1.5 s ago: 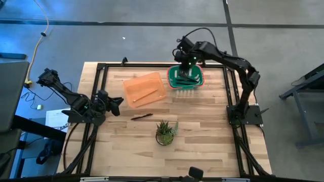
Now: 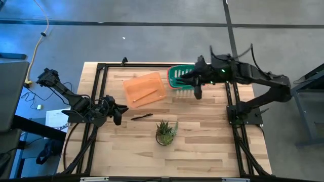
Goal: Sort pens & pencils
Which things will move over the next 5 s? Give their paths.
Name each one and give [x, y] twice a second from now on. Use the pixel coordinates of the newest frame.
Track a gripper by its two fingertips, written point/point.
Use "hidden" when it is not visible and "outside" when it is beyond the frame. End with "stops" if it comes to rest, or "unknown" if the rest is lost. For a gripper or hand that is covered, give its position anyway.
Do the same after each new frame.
robot's left gripper: [127, 107]/[129, 108] [128, 107]/[129, 109] [131, 111]/[132, 113] [139, 109]/[140, 111] [139, 115]/[140, 117] [144, 115]/[145, 117] stops
robot's right gripper: [180, 79]/[180, 77] [193, 88]/[193, 85] [198, 97]/[197, 94] [201, 99]/[201, 98] [205, 99]/[204, 98] [204, 98]/[204, 97] [203, 100]/[203, 99] [202, 102]/[202, 101] stops

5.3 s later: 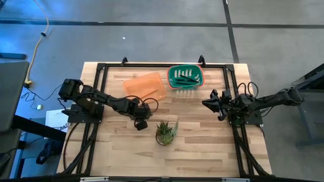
black pen: [142, 117] [142, 117] [142, 117] [142, 117] [142, 116] [142, 115] [143, 114] [146, 113] [149, 112] [154, 110] [159, 105]
robot's left gripper: [143, 114]/[144, 116] [143, 116]/[144, 118] [142, 114]/[143, 116] [142, 115]/[142, 117] [141, 116]/[142, 118] [140, 114]/[141, 116] [141, 115]/[141, 116] [145, 114]/[145, 114] [148, 113]/[148, 114] [153, 112]/[153, 112] [158, 106]/[158, 107]

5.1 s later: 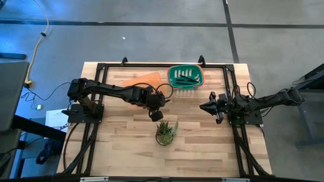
black pen: [159, 104] [162, 94] [165, 88] [170, 82] [176, 76] [186, 71] [188, 70] [187, 70] [186, 74] [185, 75] [185, 77]
robot's left gripper: [158, 105]/[158, 105] [162, 95]/[162, 95] [165, 87]/[165, 87] [167, 78]/[167, 79] [172, 76]/[172, 76] [185, 70]/[185, 70] [185, 70]/[186, 70] [185, 70]/[185, 70] [183, 74]/[183, 74] [183, 75]/[183, 75] [183, 79]/[183, 79]

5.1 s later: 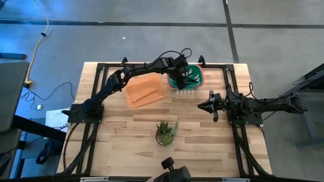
robot's left gripper: [182, 80]/[182, 80] [182, 79]/[183, 80] [182, 79]/[183, 80] [182, 80]/[184, 82] [186, 78]/[187, 81] [186, 81]/[187, 84] [185, 83]/[186, 86] [184, 82]/[185, 85] [183, 72]/[184, 75] [183, 81]/[184, 85] [173, 121]/[170, 126]

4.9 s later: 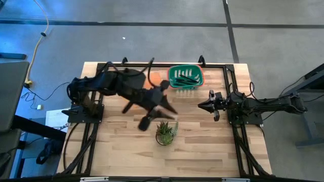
robot's left gripper: [178, 113]/[176, 117] [167, 118]/[164, 123] [159, 99]/[159, 103] [155, 94]/[155, 98] [153, 91]/[153, 96] [151, 83]/[151, 87] [158, 92]/[158, 96] [158, 71]/[159, 75] [157, 68]/[159, 72] [159, 77]/[160, 82] [150, 91]/[150, 96]
robot's right gripper: [198, 106]/[198, 105] [198, 105]/[198, 105] [198, 100]/[198, 99] [199, 96]/[199, 95] [199, 95]/[199, 94] [199, 95]/[199, 95] [200, 94]/[200, 93] [200, 93]/[200, 92] [200, 93]/[200, 92] [200, 93]/[200, 92] [205, 94]/[204, 93]

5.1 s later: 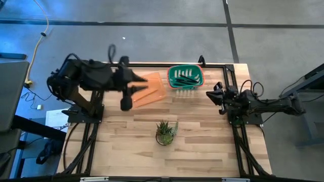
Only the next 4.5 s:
robot's left gripper: [148, 84]/[148, 89] [138, 74]/[139, 79] [129, 73]/[131, 77] [133, 70]/[135, 73] [127, 71]/[128, 74] [127, 72]/[128, 75] [123, 80]/[124, 83] [123, 80]/[124, 83] [120, 82]/[120, 85] [113, 81]/[114, 85]
robot's right gripper: [206, 94]/[205, 93] [207, 93]/[207, 92] [211, 85]/[211, 84] [209, 85]/[209, 84] [210, 80]/[211, 79] [207, 87]/[207, 86] stops

